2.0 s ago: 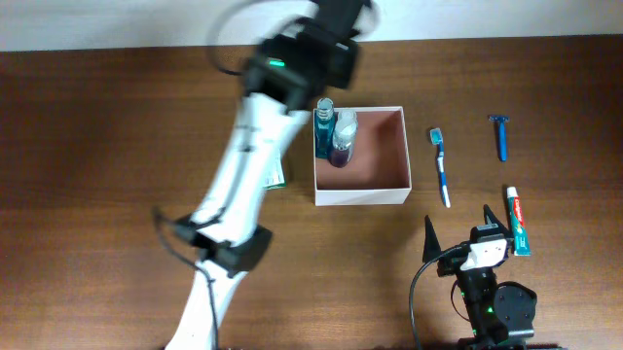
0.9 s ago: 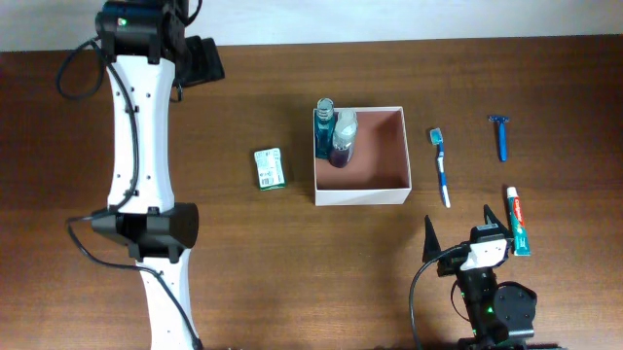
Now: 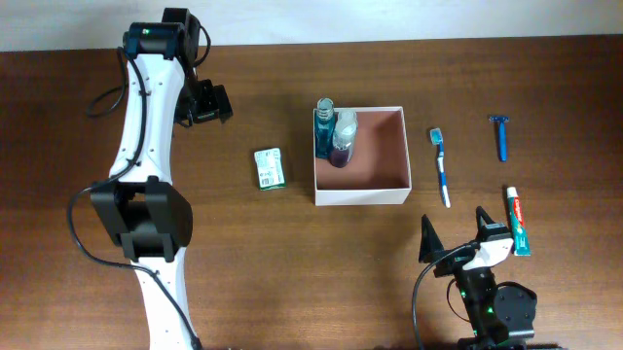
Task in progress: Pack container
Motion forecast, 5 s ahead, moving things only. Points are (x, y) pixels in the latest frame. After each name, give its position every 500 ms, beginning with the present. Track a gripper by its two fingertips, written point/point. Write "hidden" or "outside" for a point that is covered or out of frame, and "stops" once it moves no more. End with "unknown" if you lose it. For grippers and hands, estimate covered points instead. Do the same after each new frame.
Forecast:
green and white soap box: (270, 168) (270, 168) (270, 168) (270, 168) (270, 168) (270, 168) (270, 168) (270, 168) (270, 168) (268, 168) (243, 132)
robot's left gripper: (177, 136)/(223, 123) (193, 135)/(240, 124) (193, 137)/(240, 126) (210, 146)/(253, 140) (249, 170)/(289, 165) (248, 170)/(287, 164) (248, 176)/(286, 169) (252, 173)/(287, 166) (252, 178)/(285, 172) (263, 175)/(274, 173) (234, 145)/(250, 140)
robot's right gripper: (426, 216)/(473, 210) (464, 217)/(514, 227) (496, 224)/(544, 247) (489, 233)/(537, 256) (486, 240)/(533, 262) stops

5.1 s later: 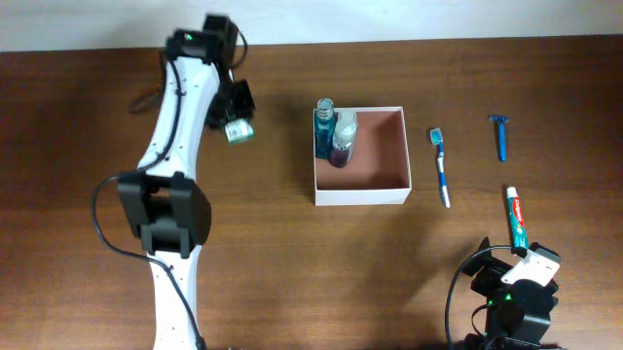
green and white soap box: (237, 122) (292, 66) (330, 94) (368, 121) (389, 142) (385, 150) stops
robot's left gripper: (229, 126)/(246, 120) (290, 66)/(313, 65) (389, 104)/(411, 111) (380, 131)/(401, 134) (377, 138)/(398, 139) (374, 148)/(393, 150) (367, 147)/(401, 150) (379, 127)/(416, 131) (341, 91)/(399, 101) (185, 52)/(247, 39) (115, 61)/(174, 38)

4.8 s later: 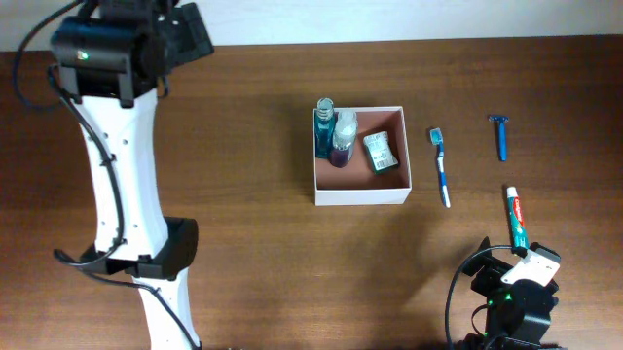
robot's left gripper: (133, 59)/(193, 38) (86, 63)/(146, 39) stops
robot's right gripper: (486, 240)/(533, 263) (486, 240)/(533, 263) (486, 240)/(533, 263) (487, 237)/(535, 260) (464, 215)/(506, 227) (471, 190)/(519, 183) (512, 138)/(570, 155) (504, 160)/(560, 166) (515, 177)/(563, 189) (505, 201)/(551, 210) (495, 214)/(538, 219)

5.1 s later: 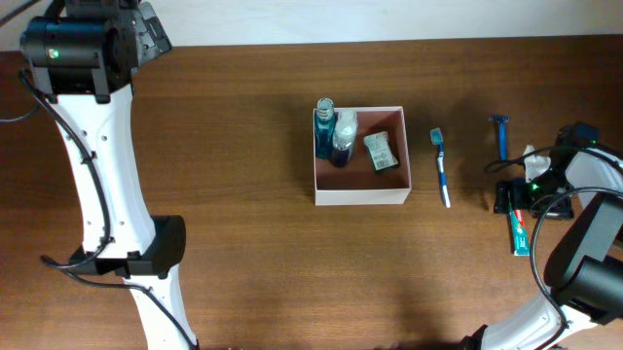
toothpaste tube: (518, 222) (518, 222) (518, 222) (519, 213) (498, 165) (425, 117) (367, 156) (349, 168) stops
robot's right gripper: (496, 211)/(539, 215) (493, 214)/(536, 218) (501, 215)/(527, 218) (515, 216)/(515, 216) (507, 150)/(507, 150) (409, 103)/(411, 103) (378, 113)/(413, 112) (432, 115)/(476, 122) (495, 134)/(545, 140) (486, 139)/(529, 146) (483, 120)/(525, 127)

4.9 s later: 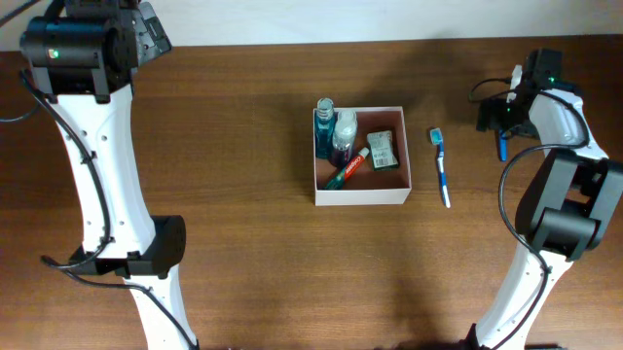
blue razor: (501, 137) (501, 137) (501, 137) (499, 136) (496, 135) (472, 141) (432, 151) (392, 162) (373, 179) stops
robot's right gripper: (483, 123)/(525, 129) (477, 122)/(518, 129) (490, 130)/(522, 136) (500, 133)/(510, 135) (496, 138)/(496, 138) (483, 106)/(483, 106) (406, 112)/(407, 112) (391, 122)/(396, 123) (396, 122)/(408, 123) (440, 133)/(454, 135) (437, 164)/(450, 164)

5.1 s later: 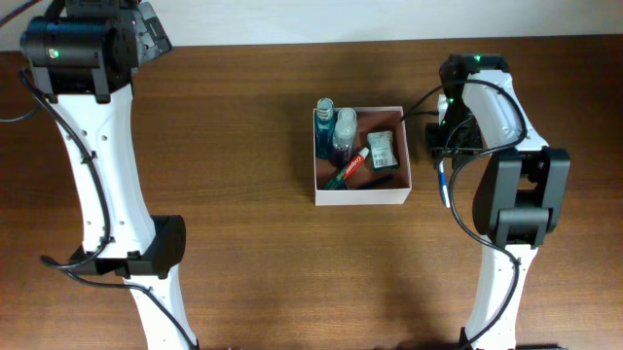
blue and white toothbrush: (441, 166) (441, 166) (441, 166) (441, 166) (443, 167) (438, 154) (417, 122) (391, 117) (385, 137) (372, 159) (363, 160)
robot's right gripper: (436, 166)/(449, 167) (435, 171)/(447, 171) (433, 171)/(446, 172) (440, 175)/(452, 176) (442, 177)/(448, 177) (448, 178)/(448, 178) (427, 117)/(428, 117) (390, 124)/(390, 124) (377, 144)/(377, 144) (364, 150)/(380, 159) (387, 148)/(406, 158)

